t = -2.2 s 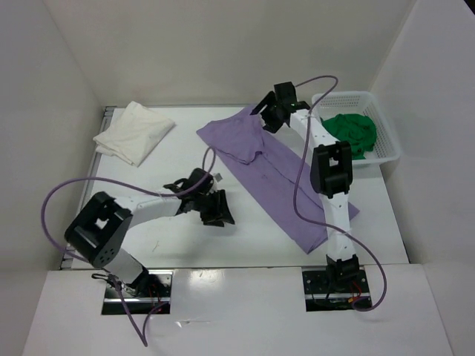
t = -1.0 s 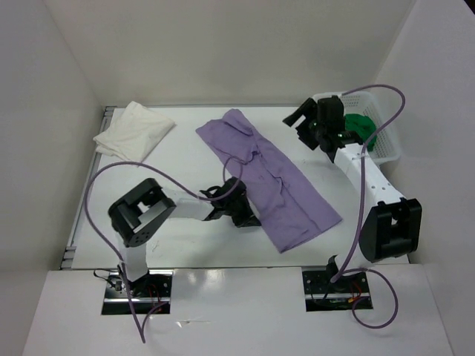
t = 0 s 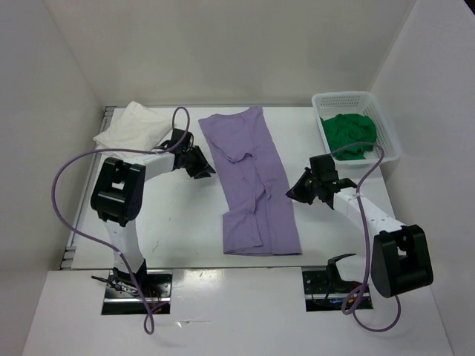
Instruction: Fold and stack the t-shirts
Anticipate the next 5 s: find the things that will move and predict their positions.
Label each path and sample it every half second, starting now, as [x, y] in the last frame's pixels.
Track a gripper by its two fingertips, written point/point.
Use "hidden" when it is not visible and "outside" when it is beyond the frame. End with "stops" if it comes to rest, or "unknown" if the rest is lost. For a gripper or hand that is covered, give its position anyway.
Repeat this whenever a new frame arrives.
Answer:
purple t-shirt: [252, 183] [248, 182] [226, 175] [226, 175] [226, 175] [226, 171] [226, 164] [226, 155] [226, 155] [224, 155] [227, 177]
robot's left gripper: [210, 175]/[214, 172] [217, 155]/[217, 155] [186, 147]/[193, 139] [194, 212]/[203, 208] [199, 241]/[207, 237] [200, 245]/[200, 245] [197, 195]/[197, 195] [198, 157]/[200, 156] [213, 166]/[217, 164] [215, 193]/[216, 192] [216, 217]/[218, 216]
robot's right gripper: [287, 194]/[287, 194] [282, 190]/[291, 198] [271, 200]/[283, 208] [269, 230]/[280, 237] [269, 234]/[272, 236] [266, 249]/[266, 249] [264, 188]/[264, 188] [254, 154]/[254, 154] [260, 156]/[261, 157] [254, 188]/[254, 188] [257, 213]/[257, 213]

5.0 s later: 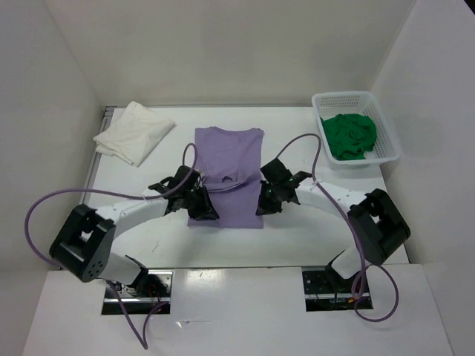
purple t-shirt: [227, 179] [227, 179] [227, 179] [227, 179] [227, 179] [227, 179] [227, 180] [229, 184] [230, 166] [233, 157] [235, 154]
robot's left gripper: [216, 217]/[218, 216] [198, 209]/[200, 208] [198, 217]/[201, 216] [194, 218]/[198, 216] [188, 219]/[194, 215] [189, 223]/[196, 218] [193, 222]/[193, 222] [192, 201]/[192, 201] [199, 148]/[199, 148] [192, 128]/[196, 125] [192, 158]/[204, 149]
robot's right gripper: [257, 213]/[257, 213] [227, 198]/[227, 198] [219, 197]/[219, 197] [221, 154]/[221, 154] [248, 194]/[253, 196] [255, 223]/[266, 227] [260, 228]/[260, 228] [269, 203]/[269, 203] [267, 151]/[267, 151] [266, 138]/[266, 138] [265, 138]/[275, 144]

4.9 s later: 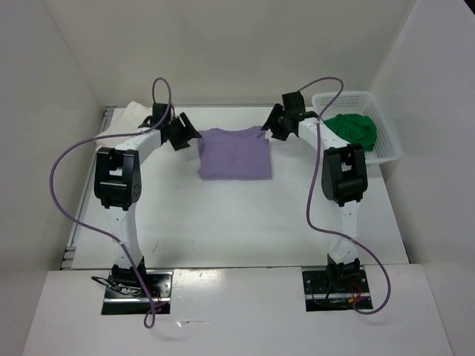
purple t-shirt: [235, 154] [235, 154] [195, 137] [157, 120] stops
green t-shirt: [350, 136] [350, 136] [350, 136] [350, 136] [350, 136] [350, 136] [349, 136] [340, 129] [317, 112] [295, 95] [255, 156]
robot's left gripper: [190, 145]/[201, 137] [206, 158]/[214, 154] [221, 127]/[221, 127] [126, 128]/[131, 116] [124, 141]/[133, 122] [186, 159]/[198, 151] [202, 175]/[214, 171] [205, 181]/[216, 179] [204, 182]/[216, 179] [189, 167]/[200, 158] [153, 162]/[161, 148]
robot's right gripper: [262, 130]/[272, 136] [266, 151]/[277, 157] [272, 163]/[282, 169] [271, 166]/[282, 172] [273, 173]/[280, 177] [281, 163]/[283, 164] [332, 126]/[337, 130] [339, 138]/[352, 148] [348, 134]/[348, 134] [329, 4]/[329, 4] [273, 85]/[273, 85]

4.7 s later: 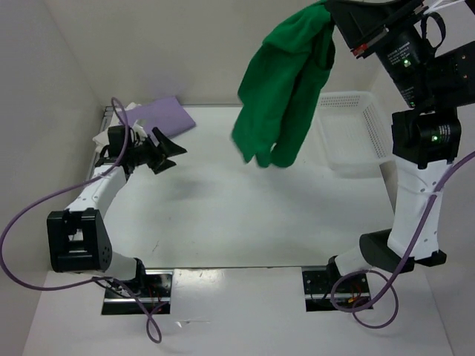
green t-shirt: [285, 87] [235, 203] [236, 207] [236, 208] [235, 203] [231, 168] stops
robot's left gripper: [176, 162]/[185, 151] [161, 169]/[173, 158] [193, 205]/[210, 202] [219, 219]/[224, 221] [211, 190]/[211, 190] [214, 124]/[217, 124] [178, 169]/[183, 165] [186, 175]/[189, 169] [186, 178]/[188, 172] [185, 185]/[188, 177] [186, 167]/[186, 167]
robot's right gripper: outside [272, 145]/[275, 148] [281, 180]/[282, 181] [276, 227]/[283, 234] [275, 236]/[275, 236] [277, 197]/[277, 197] [286, 205]/[286, 205] stops

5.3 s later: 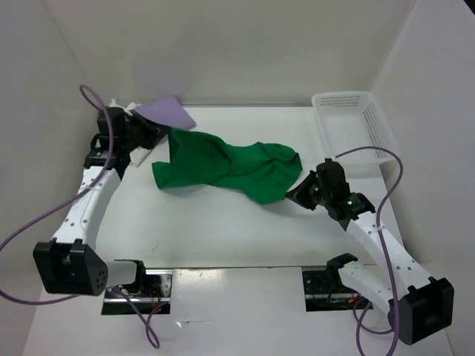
green t-shirt: [227, 165] [198, 161] [213, 183] [212, 184] [212, 184] [212, 184] [213, 178] [216, 145] [219, 114] [223, 118] [224, 93]
robot's left gripper: [171, 128]/[171, 128] [146, 55]/[146, 55] [187, 120]/[193, 115] [147, 154]/[149, 151] [149, 218]/[154, 208] [153, 217]/[156, 209] [155, 202]/[155, 202] [114, 80]/[114, 80] [110, 63]/[110, 63] [135, 74]/[135, 74] [107, 16]/[107, 16]
robot's right gripper: [287, 195]/[287, 195] [296, 186]/[296, 186] [300, 186]/[300, 186] [295, 188]/[295, 188] [288, 192]/[288, 192] [287, 193]/[287, 193] [288, 192]/[288, 192] [323, 102]/[323, 102] [349, 56]/[349, 56] [319, 45]/[319, 45] [346, 41]/[346, 41]

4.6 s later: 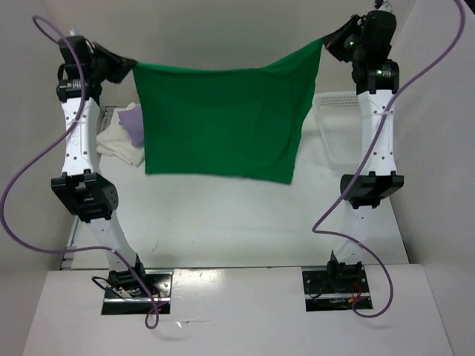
green t-shirt: [224, 119] [223, 84] [227, 116] [228, 144] [229, 162] [229, 156] [229, 155] [229, 155] [229, 155] [230, 159] [232, 174]
robot's left gripper: [134, 61]/[134, 61] [115, 28]/[115, 28] [146, 159]/[146, 159] [141, 188]/[141, 188] [150, 173]/[150, 173] [157, 157]/[157, 157] [145, 166]/[149, 159] [152, 181]/[153, 179] [153, 179]/[153, 179] [151, 180]/[151, 180] [145, 201]/[145, 201]
robot's right gripper: [324, 38]/[324, 38] [339, 63]/[339, 63] [319, 172]/[319, 172] [309, 211]/[309, 211] [302, 182]/[302, 182] [302, 150]/[302, 150] [303, 153]/[305, 154] [303, 191]/[310, 197] [305, 196]/[308, 199] [313, 189]/[313, 189] [320, 200]/[320, 200]

